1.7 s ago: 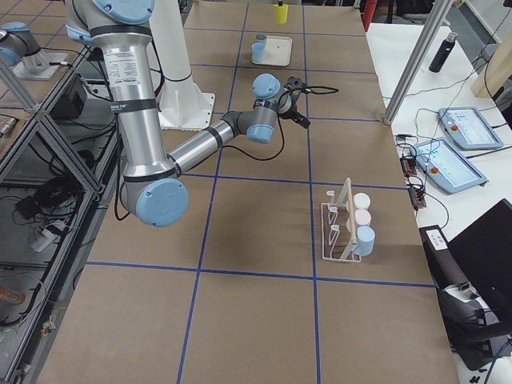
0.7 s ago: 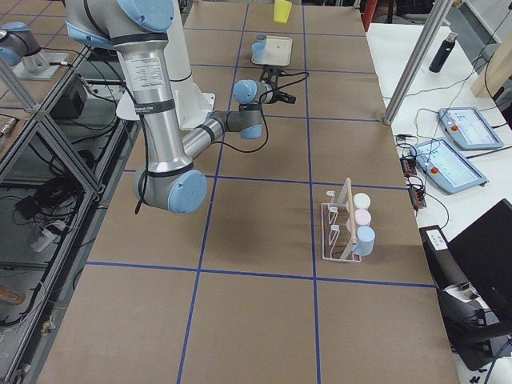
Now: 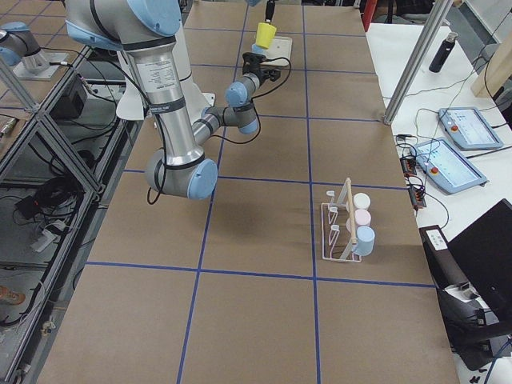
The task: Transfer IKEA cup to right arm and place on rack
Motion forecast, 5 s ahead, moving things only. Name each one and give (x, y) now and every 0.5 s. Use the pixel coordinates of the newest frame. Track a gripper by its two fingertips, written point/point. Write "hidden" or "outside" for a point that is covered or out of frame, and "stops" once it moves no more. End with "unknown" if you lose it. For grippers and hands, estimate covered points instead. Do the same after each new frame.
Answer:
yellow cup: (265, 35) (265, 42) (266, 46) (267, 48) (267, 50) (268, 50) (271, 53) (281, 65) (291, 86) (302, 118) (312, 141)
robot's left gripper: (267, 31)/(267, 31) (266, 41)/(266, 41) (268, 44)/(268, 44) (268, 46)/(268, 46) (268, 46)/(268, 46) (268, 46)/(268, 46) (269, 44)/(270, 42) (277, 38)/(279, 34) (286, 35)/(286, 34) (295, 28)/(292, 33) (295, 22)/(290, 29)
robot's right gripper: (259, 65)/(277, 69) (257, 62)/(276, 65) (254, 59)/(273, 62) (253, 57)/(272, 59) (256, 54)/(274, 57) (260, 54)/(274, 56) (263, 57)/(277, 58) (273, 68)/(286, 69) (288, 89)/(301, 90) (297, 121)/(313, 118) (304, 153)/(323, 146)

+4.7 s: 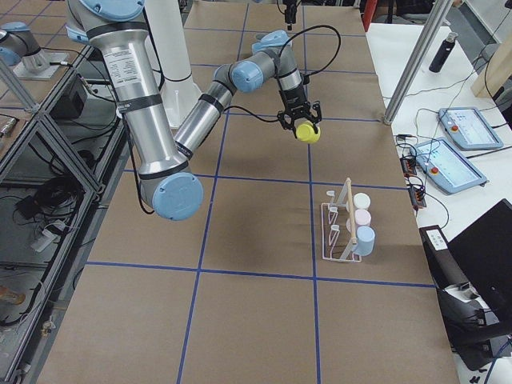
yellow cup: (307, 132) (317, 148) (326, 164) (334, 179) (334, 182) (331, 188) (328, 194) (326, 200) stops
robot's left gripper: (295, 23)/(291, 30) (294, 22)/(290, 28) (294, 22)/(290, 28) (294, 22)/(290, 28) (294, 22)/(290, 28) (294, 22)/(290, 28) (294, 22)/(290, 28) (293, 21)/(289, 28) (289, 20)/(285, 27) (282, 20)/(278, 27) (273, 23)/(268, 31)
robot's right gripper: (298, 136)/(316, 132) (310, 163)/(329, 156) (321, 174)/(339, 167) (328, 183)/(345, 176) (327, 187)/(344, 180) (328, 190)/(344, 184) (326, 189)/(347, 179) (322, 174)/(345, 164) (307, 145)/(330, 143) (296, 110)/(312, 117) (288, 100)/(303, 109)

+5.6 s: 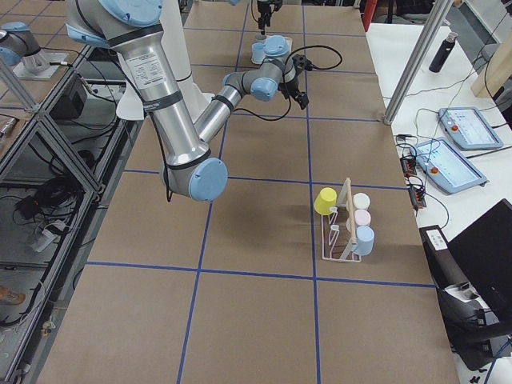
grey cup: (261, 42) (261, 42) (262, 42) (270, 36) (281, 29) (284, 29) (276, 39) (267, 50) (264, 56) (265, 60) (266, 64)
robot's left gripper: (269, 27)/(264, 35) (268, 33)/(265, 36) (266, 35)/(266, 35) (271, 26)/(271, 26) (284, 20)/(284, 20) (289, 19)/(289, 18) (276, 36)/(276, 36) (267, 48)/(267, 48) (264, 54)/(264, 54) (266, 57)/(266, 57) (267, 59)/(267, 59)
robot's right gripper: (288, 99)/(303, 109) (288, 100)/(303, 110) (288, 101)/(303, 110) (287, 98)/(303, 107) (286, 93)/(301, 100) (275, 88)/(291, 95) (264, 80)/(280, 85) (261, 75)/(277, 80) (258, 74)/(275, 79) stops

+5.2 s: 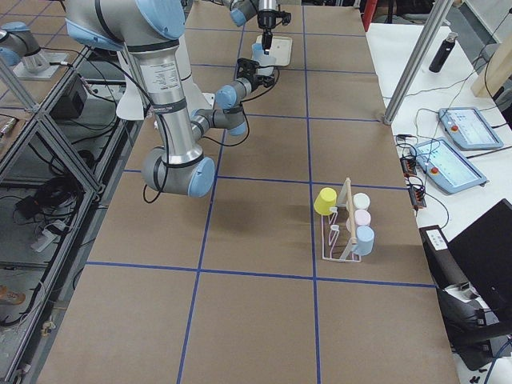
grey cup: (266, 65) (267, 66) (268, 67) (270, 71) (283, 91) (296, 112) (309, 138) (321, 168) (327, 189) (333, 207) (333, 209)
robot's left gripper: (267, 60)/(267, 60) (268, 61)/(268, 60) (268, 60)/(268, 60) (272, 55)/(274, 51) (283, 49)/(284, 50) (293, 30)/(290, 38) (296, 14)/(290, 23) stops
robot's right gripper: (256, 71)/(273, 76) (259, 70)/(276, 73) (262, 69)/(275, 72) (267, 75)/(279, 78) (279, 95)/(290, 96) (289, 114)/(302, 112) (300, 145)/(317, 139) (315, 182)/(335, 175) (328, 220)/(348, 212) (328, 218)/(347, 211) (326, 214)/(345, 207)

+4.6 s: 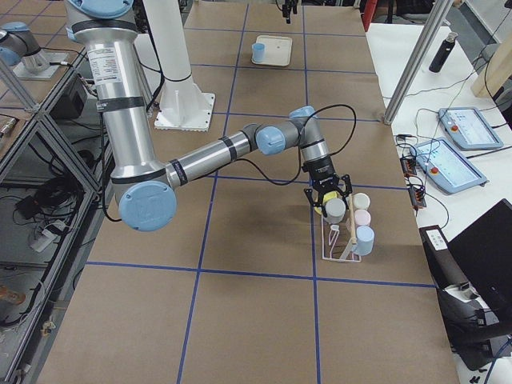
robot's left gripper: (296, 13)/(290, 22) (296, 13)/(290, 22) (296, 14)/(290, 23) (296, 14)/(290, 23) (296, 14)/(290, 23) (296, 14)/(290, 23) (296, 14)/(290, 23) (296, 14)/(290, 23) (293, 17)/(289, 26) (280, 28)/(276, 36) (270, 36)/(266, 44)
robot's right gripper: (327, 217)/(346, 210) (326, 213)/(345, 206) (325, 215)/(343, 208) (323, 218)/(341, 212) (324, 219)/(342, 212) (329, 216)/(347, 209) (330, 210)/(353, 200) (323, 193)/(347, 185) (307, 152)/(328, 155) (297, 117)/(312, 127) (294, 111)/(310, 121)

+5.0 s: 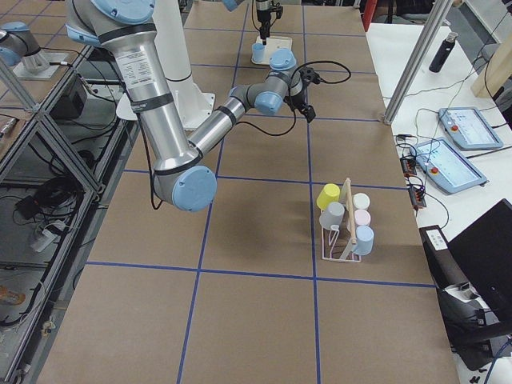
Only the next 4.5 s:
light blue cup: (258, 53) (258, 53) (258, 53) (258, 51) (261, 47) (263, 43) (269, 43) (274, 42) (272, 52) (269, 62)
robot's left gripper: (269, 36)/(266, 44) (264, 36)/(261, 43) (261, 38)/(257, 45) (259, 43)/(258, 47) (259, 45)/(259, 45) (266, 35)/(266, 35) (272, 33)/(272, 33) (275, 36)/(275, 36) (271, 49)/(271, 49) (266, 58)/(266, 58)
robot's right gripper: (294, 111)/(310, 121) (294, 111)/(310, 122) (294, 112)/(309, 122) (294, 113)/(309, 124) (293, 114)/(308, 124) (289, 113)/(304, 123) (282, 110)/(299, 119) (269, 102)/(287, 109) (260, 91)/(278, 96) (255, 86)/(274, 90)

